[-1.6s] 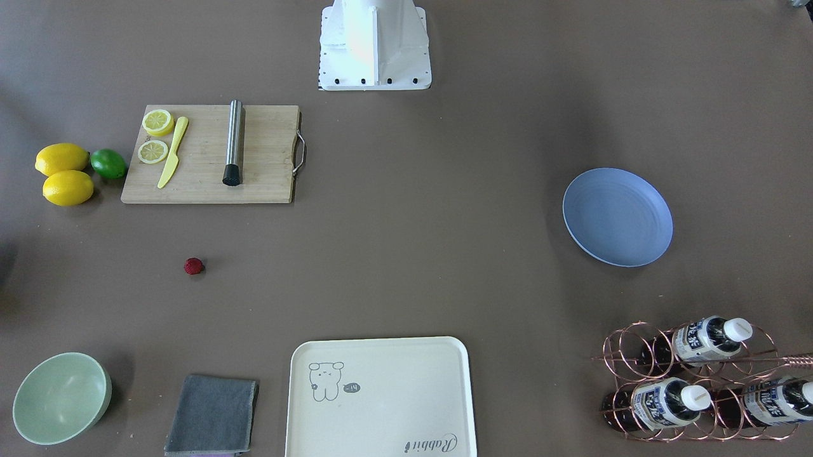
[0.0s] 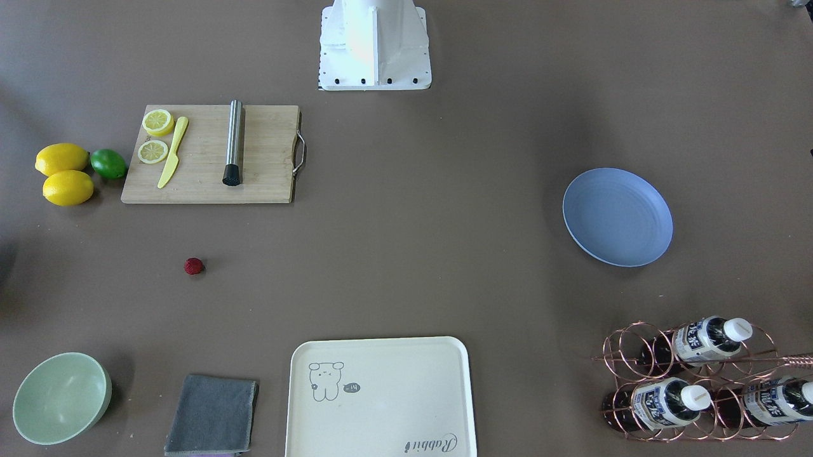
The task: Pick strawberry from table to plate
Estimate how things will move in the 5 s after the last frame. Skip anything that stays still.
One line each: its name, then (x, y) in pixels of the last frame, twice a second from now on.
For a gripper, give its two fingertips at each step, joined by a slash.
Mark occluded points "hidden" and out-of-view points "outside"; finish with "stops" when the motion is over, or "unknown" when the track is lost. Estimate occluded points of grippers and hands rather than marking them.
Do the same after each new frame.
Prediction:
blue plate: (617, 217) (617, 217) (617, 217) (617, 217) (617, 217) (617, 217) (611, 216) (606, 215) (593, 217) (549, 221) (497, 227)
robot's left gripper: outside outside/(812, 155) outside/(771, 177) (734, 213)/(691, 203) (701, 231)/(662, 222) (691, 238)/(653, 229) (678, 236)/(646, 228) (660, 235)/(645, 230) (641, 229)/(639, 229) (632, 240)/(631, 239) (557, 240)/(556, 239)
robot's right gripper: outside outside outside outside (26, 226)/outside (32, 226)/outside (29, 228)/outside (28, 229)/outside (27, 230)/outside (31, 230)/outside (75, 235)/(26, 237)

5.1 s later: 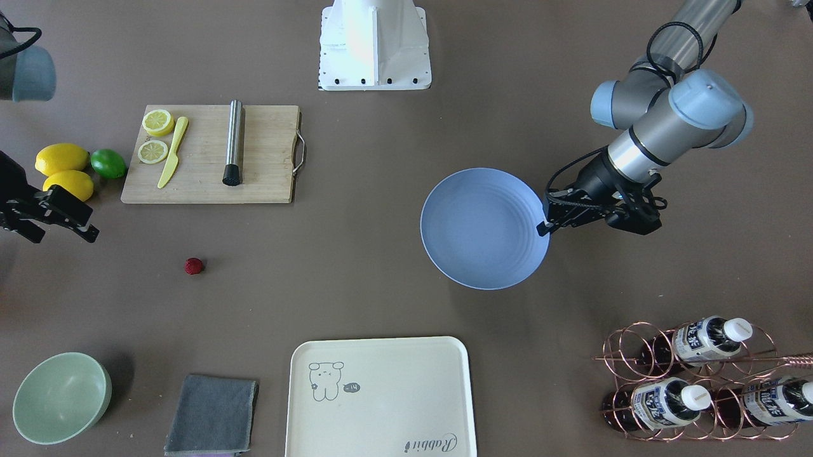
blue plate: (485, 228) (424, 203) (391, 192) (378, 189) (369, 188) (371, 189) (372, 191) (372, 194) stops
red strawberry: (194, 267) (194, 267) (194, 267) (194, 267) (194, 267) (194, 267) (195, 266) (207, 260) (219, 253) (260, 233) (309, 208)
robot's left gripper: (541, 235)/(539, 235) (483, 208)/(481, 208) (433, 192)/(431, 191) (423, 191)/(421, 191) (421, 192)/(419, 192) (423, 193)/(421, 192) (425, 194)/(423, 194) (444, 200)/(421, 196) (499, 224)/(456, 214) (616, 248)/(566, 230) (699, 250)/(644, 232)
robot's right gripper: (94, 239)/(45, 239) (170, 256)/(120, 258) (198, 273)/(150, 275) (206, 268)/(158, 269) (210, 266)/(163, 267) (212, 266)/(167, 267) (205, 268)/(186, 268) (205, 266)/(189, 267) (228, 254)/(212, 256) (289, 234)/(273, 236) (345, 201)/(330, 203)

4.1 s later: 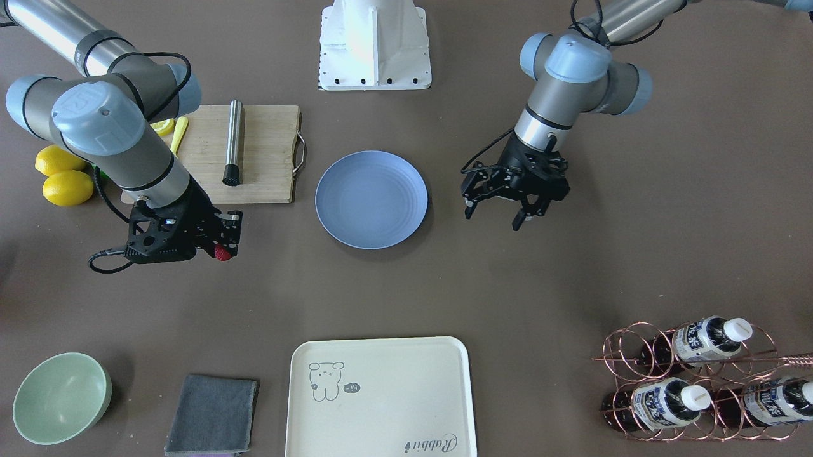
red strawberry: (222, 251) (272, 227) (321, 203) (354, 189) (367, 189) (372, 194) stops
robot's left gripper: (521, 233)/(477, 221) (641, 250)/(590, 231) (717, 248)/(661, 231) (781, 242)/(724, 225) outside/(755, 224) outside/(758, 225) outside/(758, 225) outside/(762, 225) outside/(809, 211) outside outside
robot's right gripper: (240, 251)/(224, 252) (304, 227)/(288, 229) (352, 195)/(337, 197) (362, 188)/(348, 190) (373, 194)/(359, 196) (379, 200)/(365, 202) (389, 198)/(356, 203) (380, 192)/(334, 197) (250, 209)/(197, 213) (88, 232)/(26, 237) outside

